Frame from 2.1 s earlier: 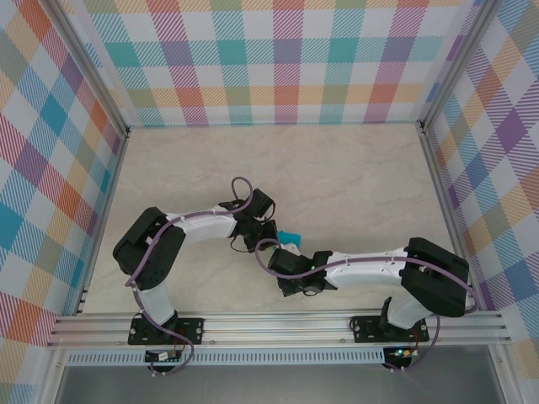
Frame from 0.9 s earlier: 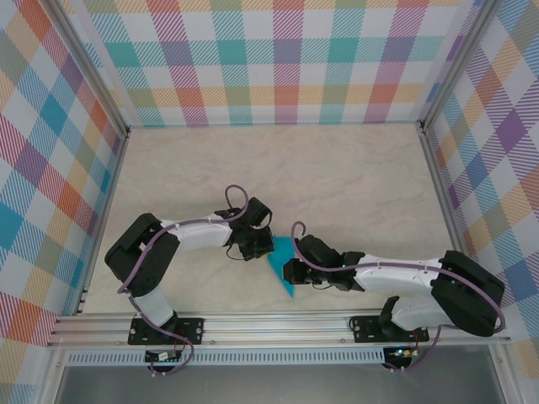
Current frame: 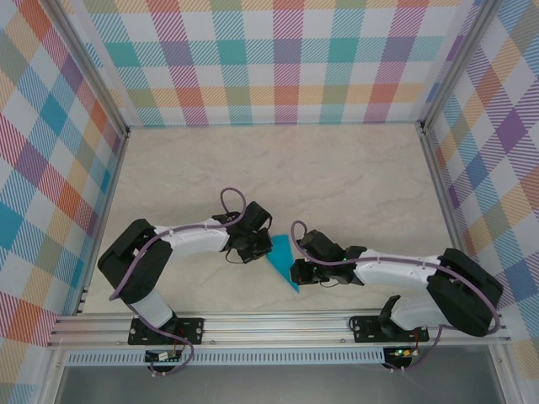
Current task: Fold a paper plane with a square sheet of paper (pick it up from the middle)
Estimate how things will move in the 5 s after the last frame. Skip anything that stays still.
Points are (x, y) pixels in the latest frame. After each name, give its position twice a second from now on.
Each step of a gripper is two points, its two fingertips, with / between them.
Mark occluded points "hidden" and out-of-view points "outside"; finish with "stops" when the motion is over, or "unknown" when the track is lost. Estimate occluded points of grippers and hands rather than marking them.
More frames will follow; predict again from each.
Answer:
robot's left gripper: (267, 252)/(267, 252) (267, 251)/(267, 251) (266, 252)/(266, 252) (266, 252)/(266, 252) (266, 251)/(266, 251) (265, 252)/(267, 250) (254, 242)/(265, 236) (270, 241)/(276, 237) (284, 243)/(290, 240) stops
robot's right gripper: (292, 276)/(293, 276) (273, 276)/(280, 271) (274, 274)/(282, 268) (275, 273)/(283, 267) (280, 274)/(287, 270) (280, 275)/(282, 273) (286, 275)/(287, 274) (289, 270)/(291, 270) (292, 269)/(294, 270) (293, 270)/(295, 270) (295, 265)/(297, 266)

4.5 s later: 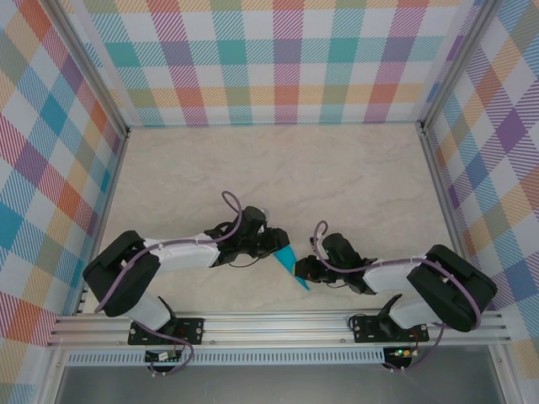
robot's right gripper: (293, 270)/(295, 271) (295, 265)/(297, 266) (295, 266)/(299, 267) (297, 267)/(303, 269) (296, 269)/(301, 270) (298, 269)/(300, 270) (299, 268)/(301, 269) (303, 263)/(308, 264) (296, 265)/(298, 266) (293, 270)/(295, 271) (294, 270)/(296, 271)

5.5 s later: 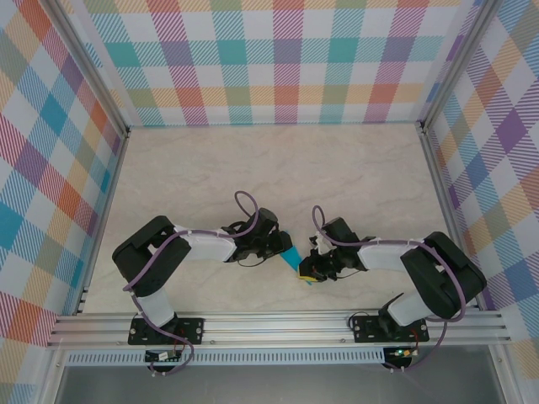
robot's left gripper: (283, 248)/(290, 245) (283, 248)/(289, 245) (283, 248)/(289, 246) (283, 248)/(289, 245) (283, 248)/(289, 245) (281, 237)/(289, 234) (282, 245)/(289, 243) (277, 241)/(284, 239) (266, 232)/(273, 229) (273, 227)/(280, 225) (280, 242)/(286, 240)

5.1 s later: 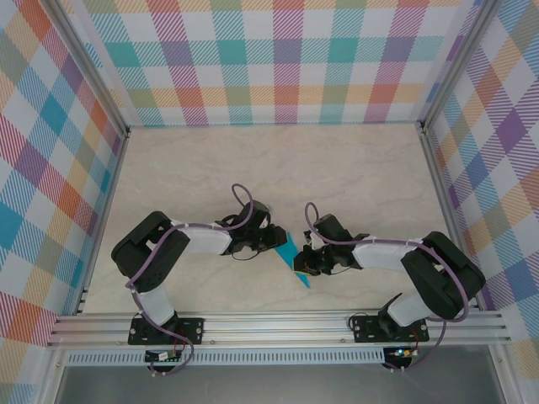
robot's right gripper: (293, 270)/(294, 270) (282, 262)/(284, 262) (288, 268)/(291, 269) (292, 271)/(295, 272) (298, 279)/(301, 279) (306, 287)/(309, 288) (290, 265)/(294, 267) (292, 272)/(295, 273) (302, 284)/(306, 285) (298, 273)/(302, 274) (297, 279)/(298, 279)

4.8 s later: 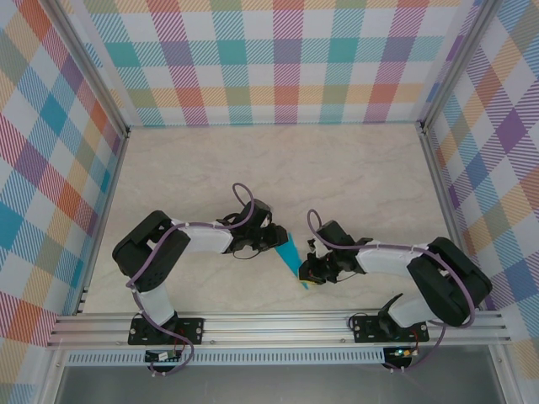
robot's left gripper: (280, 242)/(286, 239) (280, 236)/(289, 234) (281, 247)/(289, 245) (272, 236)/(279, 233) (259, 224)/(269, 221) (263, 241)/(283, 237) (273, 248)/(293, 244) (269, 250)/(282, 248) (264, 251)/(271, 249) (274, 243)/(293, 238) (270, 251)/(276, 249)
robot's right gripper: (299, 280)/(300, 280) (296, 279)/(297, 279) (296, 279)/(297, 279) (297, 278)/(297, 279) (296, 274)/(299, 275) (310, 259)/(316, 260) (310, 260)/(317, 262) (306, 262)/(312, 265) (296, 260)/(303, 263) (303, 256)/(312, 258) (302, 260)/(311, 263)

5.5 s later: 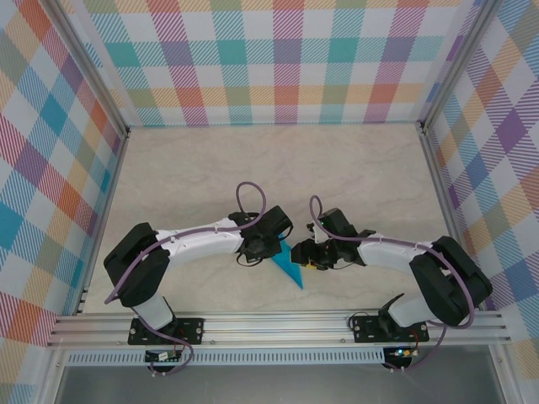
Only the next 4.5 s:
teal folded paper: (286, 256) (285, 256) (284, 256) (283, 257) (283, 257) (283, 257) (283, 257) (285, 253) (285, 232) (282, 225)
robot's left gripper: (267, 251)/(267, 250) (267, 250)/(267, 250) (267, 250)/(267, 250) (266, 250)/(266, 250) (266, 250)/(266, 250) (266, 250)/(266, 250) (266, 250)/(266, 250) (262, 250)/(265, 249) (240, 242)/(249, 238) (224, 243)/(233, 238)
robot's right gripper: (290, 261)/(301, 264) (286, 262)/(296, 265) (286, 261)/(297, 264) (285, 266)/(296, 268) (283, 267)/(294, 268) (281, 267)/(289, 267) (284, 269)/(290, 268) (287, 268)/(288, 268) (290, 241)/(292, 240) (284, 229)/(288, 228)

